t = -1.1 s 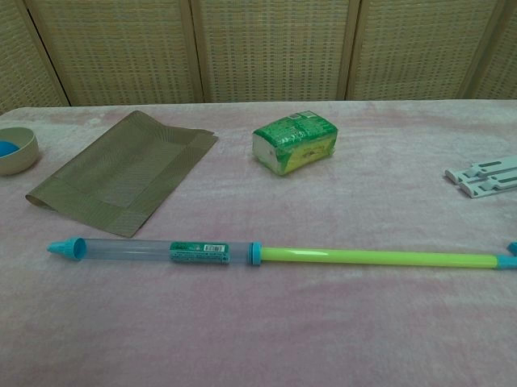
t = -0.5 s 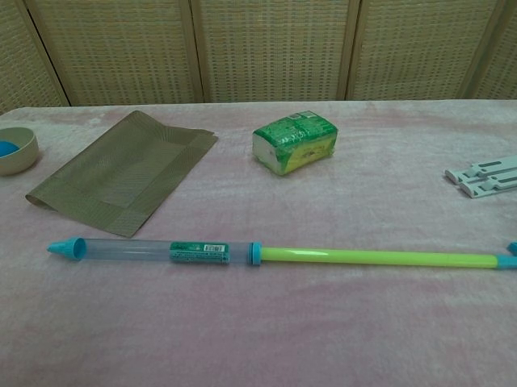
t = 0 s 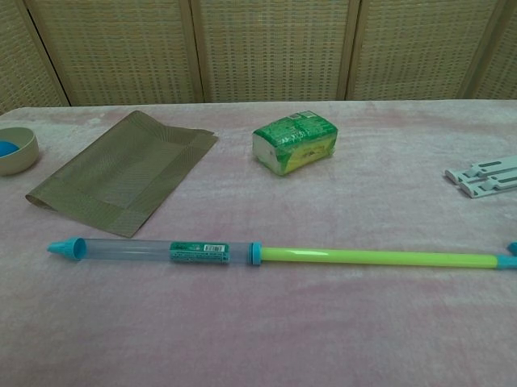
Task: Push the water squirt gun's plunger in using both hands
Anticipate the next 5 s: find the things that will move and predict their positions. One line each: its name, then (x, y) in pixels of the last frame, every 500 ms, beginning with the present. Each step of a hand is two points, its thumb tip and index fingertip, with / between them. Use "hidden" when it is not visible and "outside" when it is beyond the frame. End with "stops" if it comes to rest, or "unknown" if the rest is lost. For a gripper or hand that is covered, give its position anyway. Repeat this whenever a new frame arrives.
green and blue water squirt gun: (289, 255) (289, 255) (289, 255) (291, 256) (289, 256) (277, 238) (271, 200) (273, 165) (271, 162) (271, 148) (272, 139)
left robot hand: outside outside outside outside outside outside outside outside outside (34, 176)/(58, 142) (42, 179)/(62, 153)
right robot hand: outside outside (515, 273)/(513, 244) (515, 277)/(510, 255) (512, 276)/(508, 257) (497, 247)/(495, 229) (487, 195)/(485, 178) (483, 150)/(480, 133) (474, 144)/(471, 128) (472, 137)/(470, 120) (475, 132)/(473, 115)

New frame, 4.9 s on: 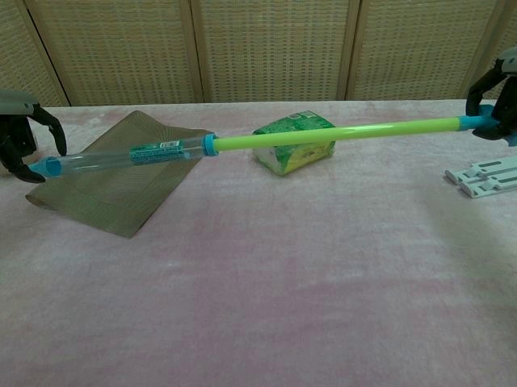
green and blue water squirt gun: (271, 140) (272, 136) (273, 136) (274, 138) (276, 141) (280, 148) (279, 156) (259, 185) (279, 226) (261, 208) (261, 208)
left robot hand: (43, 180)/(64, 153) (38, 176)/(56, 150) (40, 170)/(55, 152) (47, 161)/(61, 145) (61, 155)/(77, 139) (99, 154)/(114, 138) (124, 156)/(139, 140) (134, 154)/(146, 146) (99, 189)/(135, 132) (44, 189)/(86, 114) outside
right robot hand: (473, 132)/(472, 115) (481, 130)/(478, 112) (482, 129)/(480, 111) (476, 134)/(473, 116) (460, 143)/(457, 126) (435, 159)/(431, 141) (407, 169)/(404, 152) (393, 175)/(389, 159) (433, 198)/(406, 161) (501, 223)/(452, 160) outside

